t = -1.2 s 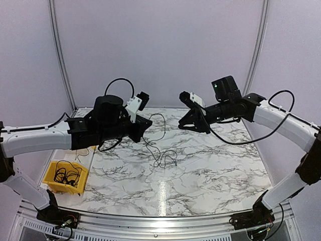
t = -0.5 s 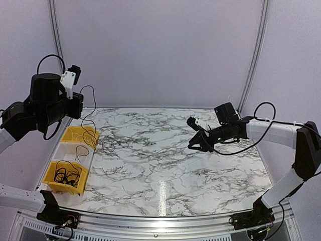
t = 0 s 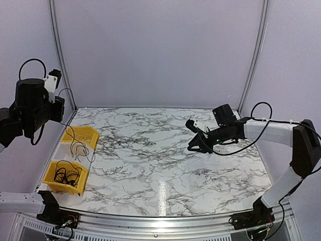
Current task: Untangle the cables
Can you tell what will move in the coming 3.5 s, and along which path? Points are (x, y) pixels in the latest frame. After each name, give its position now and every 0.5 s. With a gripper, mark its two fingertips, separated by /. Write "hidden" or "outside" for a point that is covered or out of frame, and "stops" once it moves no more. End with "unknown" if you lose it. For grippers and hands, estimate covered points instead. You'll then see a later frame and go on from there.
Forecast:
thin black cable: (78, 141) (64, 138) (68, 148) (69, 152) (70, 152) (71, 154) stops
robot's left gripper: (60, 99)/(60, 99) (51, 109)/(51, 109) (58, 125)/(58, 125) (60, 134)/(61, 134) (63, 140)/(63, 140) (63, 149)/(63, 149) (66, 149)/(66, 149) (66, 147)/(66, 147)
robot's right gripper: (188, 149)/(190, 145) (189, 149)/(190, 145) (189, 150)/(190, 146) (189, 151)/(190, 147) (189, 153)/(190, 149) (189, 155)/(190, 151) stops

